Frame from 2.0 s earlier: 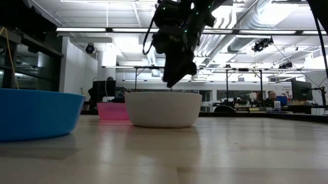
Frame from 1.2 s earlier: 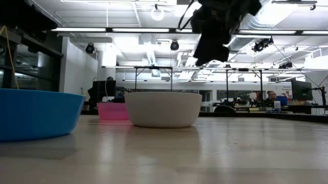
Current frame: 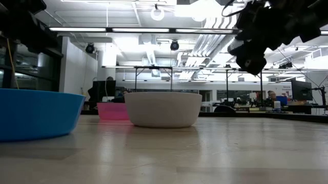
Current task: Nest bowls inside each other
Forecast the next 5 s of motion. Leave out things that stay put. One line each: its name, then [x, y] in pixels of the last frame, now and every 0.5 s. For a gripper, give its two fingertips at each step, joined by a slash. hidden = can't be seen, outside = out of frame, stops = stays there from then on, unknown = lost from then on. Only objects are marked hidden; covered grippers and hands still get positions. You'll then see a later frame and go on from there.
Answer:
robot's left gripper: [60, 41]/[59, 41] [78, 46]/[78, 45] [95, 53]/[95, 53] [98, 52]/[98, 52] [99, 51]/[98, 51] [99, 51]/[99, 51] [99, 51]/[98, 51] [97, 51]/[97, 51] [87, 65]/[87, 65] [98, 85]/[98, 85] [111, 80]/[109, 79]
robot's right gripper: [233, 41]/[229, 54] [269, 41]/[257, 57] [300, 45]/[284, 61] outside/[316, 54] outside/[314, 73] [297, 67]/[287, 80] [273, 81]/[268, 89] [276, 78]/[270, 87] stops

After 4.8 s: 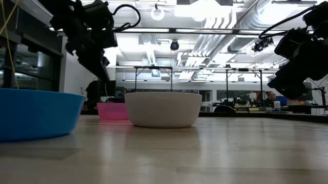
translucent pink bowl: [115, 111] [115, 111] [115, 111] [115, 111] [114, 111] [111, 111] [109, 111] [109, 110] [113, 103] [122, 89] [131, 75]
robot's left gripper: [110, 80]/[109, 80] [110, 85]/[108, 84] [108, 98]/[106, 98] [107, 104]/[105, 104] [108, 103]/[106, 103] [107, 104]/[107, 104] [106, 107]/[106, 107] [106, 105]/[106, 105] [108, 98]/[108, 98] [118, 83]/[118, 83] [125, 61]/[125, 61]

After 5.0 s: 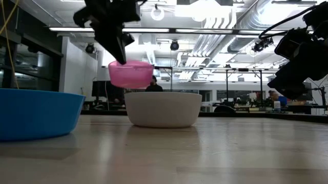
translucent pink bowl: [131, 75] [143, 75] [155, 76] [165, 84] [165, 85] [163, 104] [166, 106] stops
robot's left gripper: [125, 61]/[125, 61] [128, 55]/[128, 55] [146, 60]/[146, 60] [157, 67]/[157, 67] [157, 68]/[157, 68] [155, 82]/[155, 82] [157, 86]/[155, 86] [159, 84]/[154, 84] [155, 72]/[150, 71] [132, 43]/[127, 39] [97, 78]/[91, 74]

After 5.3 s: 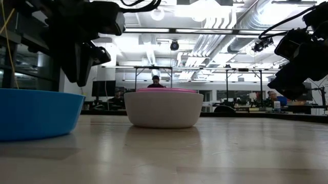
blue bowl: [26, 114] [26, 114] [25, 114] [24, 114] [23, 114] [23, 114] [19, 114] [14, 114] [8, 114] [55, 72] [104, 46]
robot's left gripper: [86, 80]/[79, 76] [79, 85]/[73, 82] [68, 95]/[61, 91] [59, 106]/[51, 103] [53, 115]/[46, 114] [53, 115]/[45, 113] [55, 108]/[48, 106] [51, 107]/[50, 106] [47, 106]/[47, 106] [79, 69]/[79, 69] [120, 53]/[120, 53]

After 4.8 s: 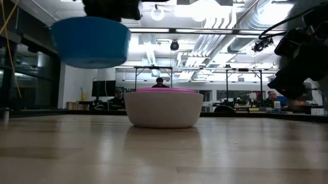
translucent pink bowl: [166, 106] [166, 106] [166, 106] [166, 106] [164, 105] [163, 105] [163, 105] [155, 104] stops
blue bowl: [91, 43] [123, 50] [150, 57] [153, 62] [157, 71] [161, 75] [159, 86] [154, 92] [154, 94] [155, 98] [155, 98]
robot's left gripper: [109, 53]/[109, 53] [136, 55]/[136, 55] [157, 61]/[157, 61] [160, 66]/[160, 66] [166, 71]/[166, 71] [169, 77]/[169, 77] [167, 84]/[167, 84] [162, 91]/[162, 91] [163, 89]/[161, 88] [169, 78]/[167, 76] [168, 59]/[166, 56]

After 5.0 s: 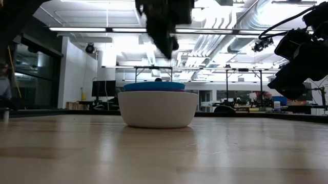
robot's left gripper: [168, 59]/[166, 56] [150, 38]/[148, 34] [124, 55]/[122, 52] [108, 62]/[103, 58] [92, 59]/[85, 55] [66, 56]/[55, 52] [53, 54]/[42, 51] [49, 52]/[38, 50] [62, 63]/[53, 61] [75, 89]/[70, 88] [69, 85]/[64, 84]

